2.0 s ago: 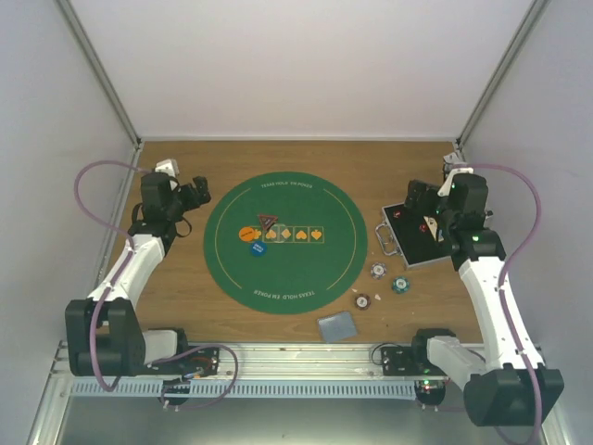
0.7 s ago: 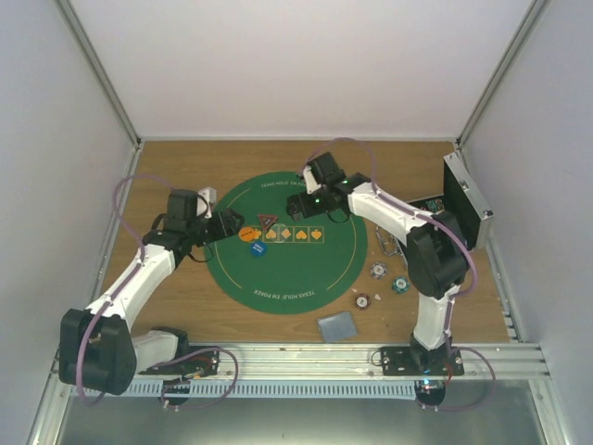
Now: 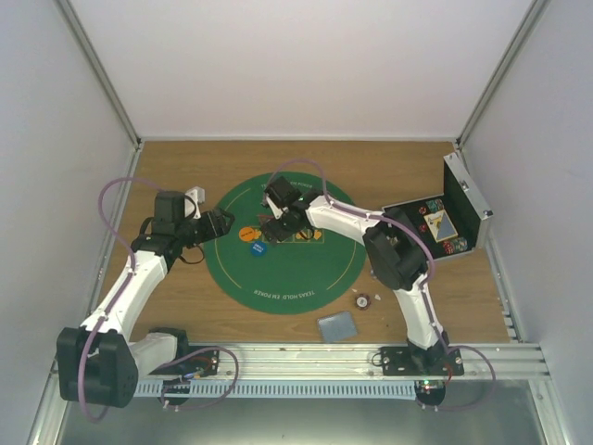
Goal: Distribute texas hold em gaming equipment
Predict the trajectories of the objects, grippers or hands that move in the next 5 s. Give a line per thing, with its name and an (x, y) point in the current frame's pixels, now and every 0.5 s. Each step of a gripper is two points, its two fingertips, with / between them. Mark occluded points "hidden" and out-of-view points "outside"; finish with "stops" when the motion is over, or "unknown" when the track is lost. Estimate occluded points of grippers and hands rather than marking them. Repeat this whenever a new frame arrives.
robot's left gripper: (215, 226)/(234, 218) (215, 227)/(234, 219) (215, 228)/(234, 219) (215, 228)/(234, 219) (220, 230)/(240, 223) (229, 234)/(249, 228) (230, 232)/(251, 226) (248, 229)/(267, 224) (245, 228)/(263, 225) (239, 232)/(258, 231) (252, 233)/(269, 234)
robot's right gripper: (268, 239)/(293, 222) (269, 240)/(289, 226) (274, 241)/(289, 230) (297, 262)/(313, 250) (308, 274)/(324, 263) (308, 279)/(326, 268) (288, 253)/(316, 235) (313, 202)/(344, 196) (313, 208)/(343, 205) (312, 216)/(341, 212) (310, 216)/(339, 211)

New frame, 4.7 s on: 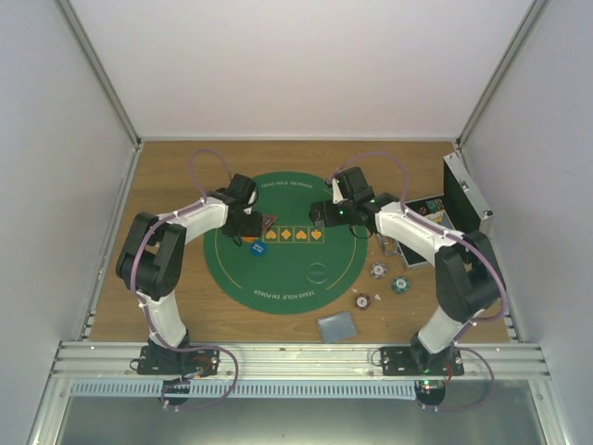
blue small blind button: (258, 248) (259, 249) (259, 249) (263, 257) (268, 269) (271, 285) hidden hidden hidden hidden hidden
robot's left gripper: (243, 232)/(261, 232) (254, 237)/(270, 237) (256, 244)/(269, 245) (257, 246)/(270, 248) (267, 261)/(279, 264) (268, 276)/(285, 281) (263, 281)/(283, 286) (257, 287)/(278, 293) (256, 286)/(273, 289) (235, 270)/(252, 270) (219, 261)/(237, 260)
robot's right gripper: (310, 216)/(340, 211) (310, 216)/(339, 211) (311, 217)/(340, 212) (313, 222)/(342, 217) (313, 232)/(342, 226) (311, 241)/(340, 234) (311, 240)/(340, 233) (311, 240)/(340, 233) (311, 239)/(340, 232) (311, 237)/(340, 229) (310, 234)/(339, 225)

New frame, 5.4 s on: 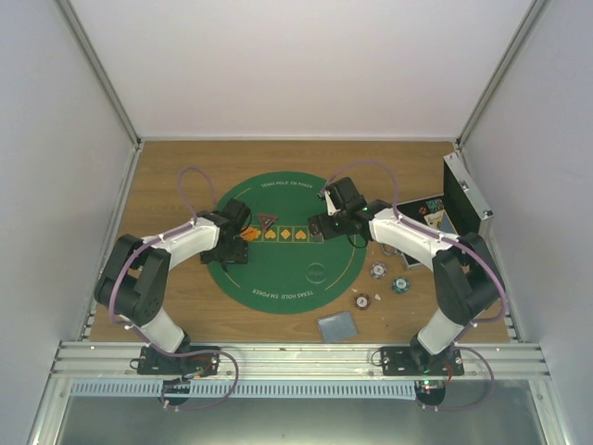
orange big blind button: (248, 234) hidden hidden hidden hidden hidden hidden hidden hidden hidden (258, 193)
robot's left gripper: (212, 258)/(240, 258) (231, 235)/(258, 232) (245, 243)/(268, 243) (242, 243)/(261, 243) (240, 243)/(257, 243) (240, 236)/(255, 237) (240, 227)/(254, 228) (246, 208)/(259, 210) (252, 197)/(265, 199) (251, 197)/(271, 199) (248, 201)/(270, 201)
robot's right gripper: (311, 229)/(340, 220) (321, 202)/(353, 197) (333, 200)/(366, 198) (329, 205)/(361, 203) (328, 205)/(360, 203) (327, 207)/(360, 203) (328, 204)/(361, 201) (330, 200)/(363, 197) (329, 199)/(363, 195) stops

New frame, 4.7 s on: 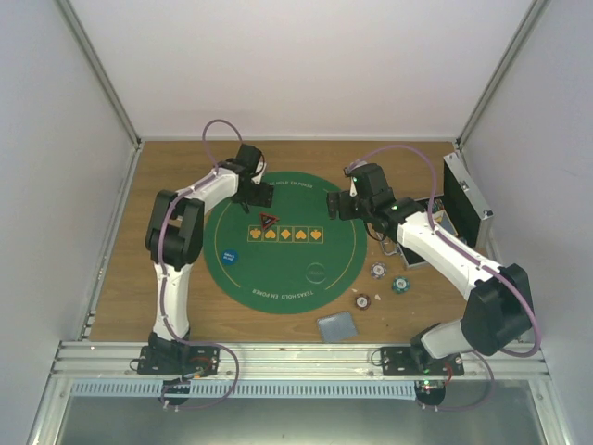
black and red triangular all-in marker: (269, 221) (269, 221) (269, 221) (283, 218) hidden hidden (294, 219) (294, 219) hidden hidden hidden
robot's left gripper: (248, 199)/(272, 201) (252, 215)/(271, 213) (258, 226)/(271, 224) (272, 225)/(283, 224) (305, 232)/(316, 233) (232, 215)/(255, 209) (212, 218)/(239, 210) (215, 222)/(240, 214) stops
robot's right gripper: (328, 200)/(362, 196) (325, 199)/(357, 194) (324, 200)/(357, 196) (324, 200)/(356, 196) (323, 203)/(356, 199) (300, 211)/(330, 205) (283, 217)/(310, 210) (278, 221)/(304, 211) (283, 221)/(304, 213) (300, 227)/(319, 220) (332, 222)/(351, 219)

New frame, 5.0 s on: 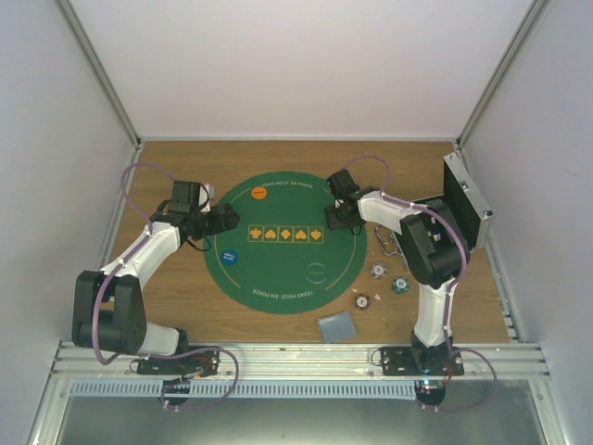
robot's right gripper: (331, 222)/(351, 218) (326, 222)/(348, 218) (320, 206)/(348, 200) (328, 260)/(360, 255) (339, 297)/(371, 293) (346, 303)/(374, 297) (352, 304)/(376, 299) (355, 303)/(374, 299) stops

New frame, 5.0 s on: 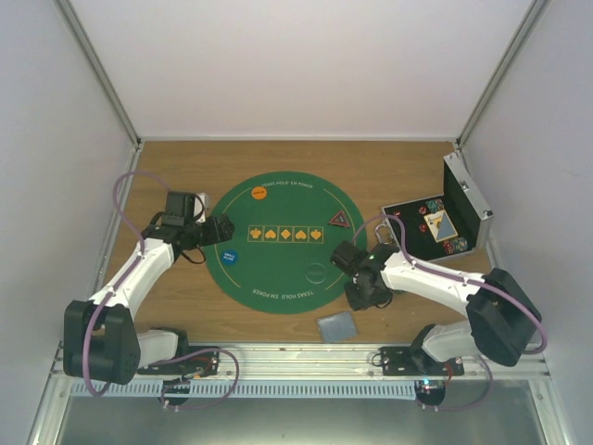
robot's right gripper: (356, 304)/(371, 300) (348, 290)/(362, 286) (331, 284)/(344, 280) (325, 285)/(338, 280) (324, 287)/(338, 281) (321, 289)/(339, 281) (336, 295)/(359, 289) (347, 307)/(371, 303) (351, 305)/(374, 303) (353, 303)/(372, 301) (355, 303)/(370, 301)

